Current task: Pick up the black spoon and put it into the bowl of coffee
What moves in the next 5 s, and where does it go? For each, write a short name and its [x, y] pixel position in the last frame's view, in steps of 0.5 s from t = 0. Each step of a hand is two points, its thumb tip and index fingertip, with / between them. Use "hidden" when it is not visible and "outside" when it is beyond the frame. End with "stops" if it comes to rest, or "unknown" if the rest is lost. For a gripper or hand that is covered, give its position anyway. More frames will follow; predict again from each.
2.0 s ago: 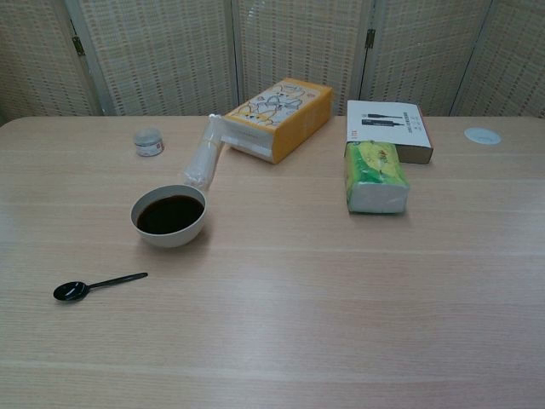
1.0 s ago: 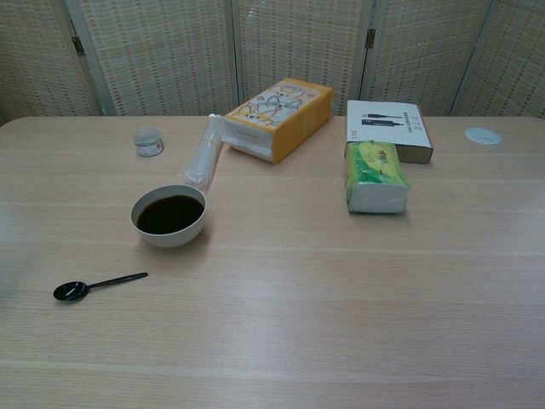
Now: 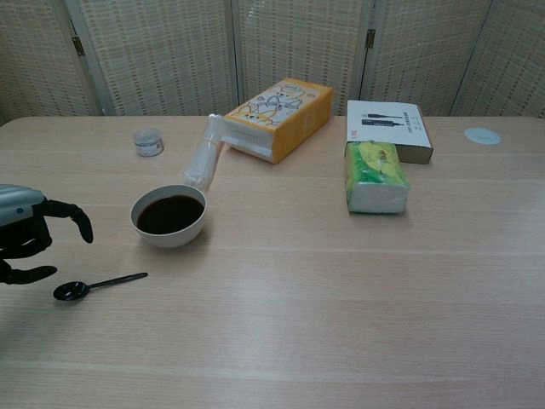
five-fingered robot hand: [54, 269]/[89, 240] [75, 286]/[105, 261] [81, 293]/[112, 273] [81, 305]/[111, 283] [83, 308]/[111, 286] [101, 293]/[119, 276] [107, 302]/[123, 286] [111, 301]/[123, 288] [103, 299]/[115, 285] [99, 302]/[110, 289] [108, 302]/[118, 290]

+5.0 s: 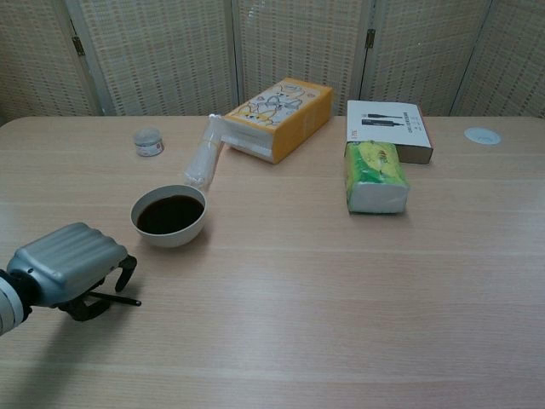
black plastic spoon: [92, 294] [93, 293] [97, 289] [95, 288] [91, 269] [89, 224] [166, 176] [195, 186] [182, 194] [177, 206] [179, 205]
five-fingered robot hand: [108, 302]/[118, 290] [113, 302]/[117, 294] [113, 300]/[117, 294] [114, 298]/[116, 293] [113, 276]/[110, 271] [112, 224]/[107, 219] [181, 164]/[175, 158] [211, 175]/[205, 170] [201, 185]/[195, 180] [196, 199]/[190, 193] [197, 199]/[191, 193]

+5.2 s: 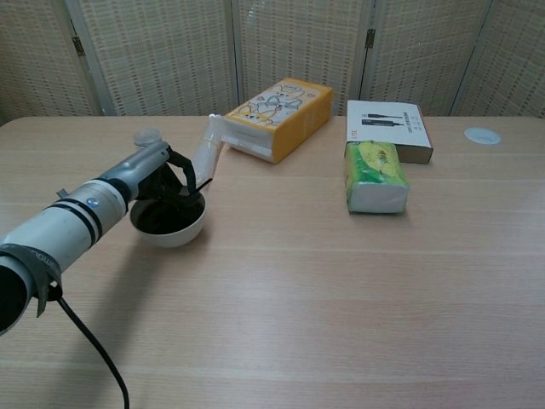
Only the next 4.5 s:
five-fingered robot hand: [198, 197]/[192, 191] [196, 201]/[190, 195] [198, 199]/[192, 194] [189, 196]/[183, 191] [195, 202]/[189, 196] [193, 200]/[188, 195] [191, 202]/[184, 197] [200, 201]/[193, 197] [193, 201]/[189, 145] [96, 162]/[96, 97]

